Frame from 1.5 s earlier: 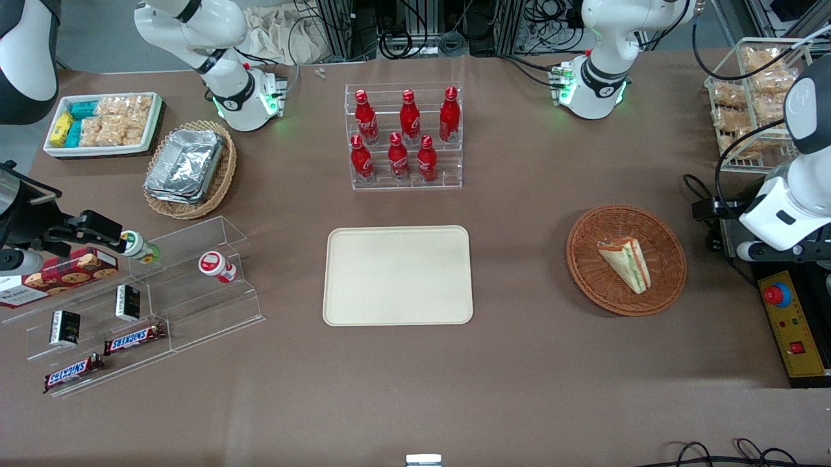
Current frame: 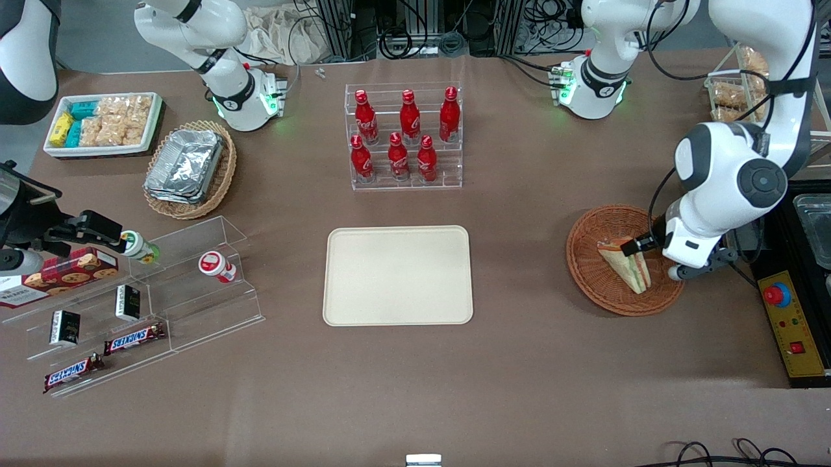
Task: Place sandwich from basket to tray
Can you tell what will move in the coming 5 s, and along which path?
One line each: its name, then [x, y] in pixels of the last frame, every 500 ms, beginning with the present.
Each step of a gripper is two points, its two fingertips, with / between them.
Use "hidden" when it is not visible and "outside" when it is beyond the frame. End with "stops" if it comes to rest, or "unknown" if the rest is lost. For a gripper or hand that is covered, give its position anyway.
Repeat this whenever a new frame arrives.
triangular sandwich: [626, 263] [628, 260] [631, 256] [634, 252] [613, 242] [581, 240] [526, 258] [470, 277] [451, 283] stops
right gripper: [627, 263]/[648, 254] [629, 262]/[648, 253] [631, 261]/[648, 252] [632, 260]/[648, 250] [612, 249]/[627, 241] [579, 246]/[595, 238] [521, 261]/[537, 256] [463, 276]/[480, 273] [453, 277]/[472, 275] [469, 271]/[490, 268] [485, 264]/[508, 262]

